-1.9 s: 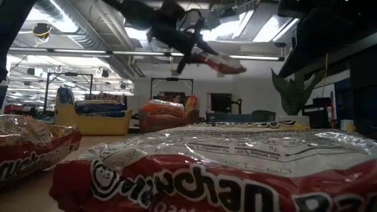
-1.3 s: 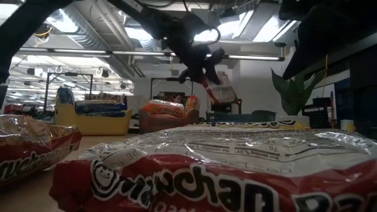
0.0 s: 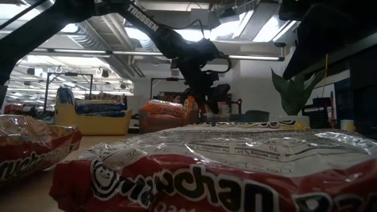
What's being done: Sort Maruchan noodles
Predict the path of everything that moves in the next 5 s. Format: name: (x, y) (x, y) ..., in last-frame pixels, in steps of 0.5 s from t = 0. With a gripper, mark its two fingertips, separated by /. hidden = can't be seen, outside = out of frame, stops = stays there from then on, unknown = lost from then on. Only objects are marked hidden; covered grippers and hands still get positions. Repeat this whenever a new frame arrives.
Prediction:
red and yellow noodle packet: (247, 131) (247, 131) (247, 131) (247, 131) (247, 131) (232, 130) (211, 131) (206, 128) (200, 121) (187, 129) (181, 131)
robot's left gripper: (211, 113)/(217, 113) (210, 105)/(219, 104) (209, 73)/(215, 63) (185, 18)/outside (206, 76)/(208, 49) (197, 122)/(195, 100) (186, 137)/(184, 111) (183, 146)/(181, 120) (188, 140)/(192, 116) (193, 140)/(198, 121) (185, 145)/(190, 129)
robot's right gripper: (285, 77)/(286, 79) (286, 77)/(286, 79) (294, 81)/(293, 83) (350, 102)/(335, 107) (370, 116)/(326, 114) (291, 154)/(271, 136) (278, 153)/(265, 134) (236, 142)/(232, 127) (240, 130)/(236, 116) (241, 77)/(236, 78) (232, 78)/(222, 84)

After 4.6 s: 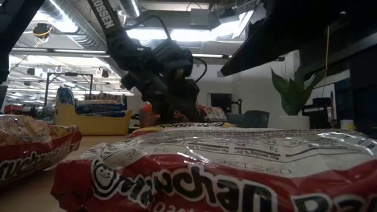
red and yellow noodle packet: (184, 132) (180, 131) (176, 130) (178, 131) (178, 129) (175, 124) (202, 106) (222, 93) (220, 94) (218, 94) (219, 102)
robot's left gripper: (195, 139)/(200, 122) (182, 149)/(186, 135) (183, 153)/(186, 141) (176, 135)/(176, 112) (179, 145)/(180, 124) (175, 131)/(177, 112) (178, 120)/(182, 105) (235, 67)/(237, 54) (227, 66)/(232, 61) (212, 85)/(216, 82) (217, 96)/(221, 94)
robot's right gripper: (236, 66)/(228, 72) (235, 95)/(224, 98) (229, 129)/(220, 123) (221, 137)/(217, 129) (217, 134)/(215, 125) (217, 134)/(215, 123) (238, 100)/(232, 95) (313, 55)/(306, 61) (357, 59)/(347, 63) stops

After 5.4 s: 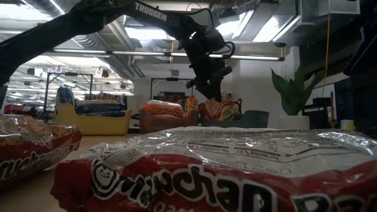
red and yellow noodle packet: (219, 109) (226, 112) (232, 118) (233, 121) (233, 121) (233, 121) (233, 122) (233, 124) hidden hidden (237, 120)
robot's left gripper: (216, 102)/(220, 101) (218, 100)/(223, 99) (216, 84)/(222, 83) (202, 17)/(204, 6) outside outside outside outside outside outside outside
robot's right gripper: (356, 71)/(349, 73) (356, 72)/(349, 74) (348, 68)/(342, 70) (292, 56)/(292, 53) (261, 73)/(255, 70) (254, 104)/(245, 100) (246, 116)/(238, 110) (233, 106)/(228, 99) (252, 109)/(244, 105) (245, 123)/(238, 116) (227, 105)/(223, 98)

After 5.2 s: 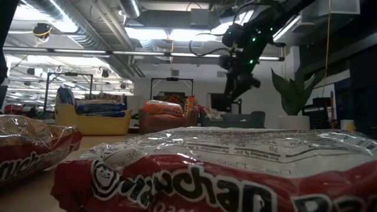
red and yellow noodle packet: (31, 148) (31, 148) (31, 148) (31, 148) (49, 151) (72, 154) (94, 158) (153, 130) (200, 100) (222, 83) (234, 88)
red and white noodle packet: (224, 175) (224, 175) (224, 175) (224, 175) (242, 175) (264, 175) (286, 174) (299, 174) (307, 174) stops
robot's left gripper: outside (122, 16)/outside outside outside outside (30, 161)/(59, 125) (77, 153)/(91, 134) (143, 105)/(143, 105) (202, 70)/(202, 70) (210, 64)/(210, 64) (229, 73)/(229, 73)
robot's right gripper: (229, 102)/(225, 97) (239, 83)/(239, 91) (200, 41)/(208, 61) (165, 34)/(182, 70) (143, 71)/(165, 109) (145, 70)/(168, 111) (145, 57)/(166, 99) (191, 13)/(200, 40) outside/(241, 11) outside/(256, 12) outside/(259, 15)

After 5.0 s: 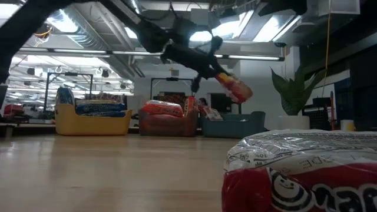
red and yellow noodle packet: (234, 88) (239, 105) (233, 110) (227, 117) stops
red and white noodle packet: (307, 174) (307, 174) (307, 174) (307, 174) (307, 174) (307, 174) (307, 174) (307, 174) (313, 173) (286, 173) (289, 173)
robot's left gripper: (229, 73)/(229, 73) (238, 96)/(238, 96) (232, 103)/(234, 101) (234, 88)/(238, 81) outside outside (144, 0)/outside (178, 104)/(199, 59) (247, 135)/(280, 71) (167, 178)/(215, 111) (162, 151)/(211, 89)
robot's right gripper: outside/(259, 15) outside/(259, 15) outside/(259, 15) (257, 4)/(263, 19) (289, 26)/(294, 39) (351, 20)/(342, 54) outside outside outside outside outside

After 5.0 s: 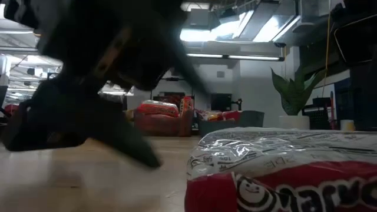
red and white noodle packet: (289, 173) (295, 168) (306, 155) (309, 148) (312, 100) (292, 66) (265, 78) (239, 91) (239, 106) (237, 108) (237, 108)
robot's left gripper: (162, 151)/(211, 89) (201, 173)/(244, 115) (215, 184)/(253, 130) (237, 152)/(239, 149) (260, 77)/(261, 77) (257, 47)/(257, 47) (221, 62)/(221, 62) (228, 79)/(228, 79) (230, 94)/(230, 94) (226, 104)/(230, 97) (235, 81)/(237, 72)
robot's right gripper: outside (373, 90)/outside (333, 90)/(365, 159) (352, 93)/outside outside outside (349, 14)/(376, 58) (334, 51)/(359, 77) (338, 55)/(364, 79) (338, 54)/(364, 79) (315, 31)/(336, 60)

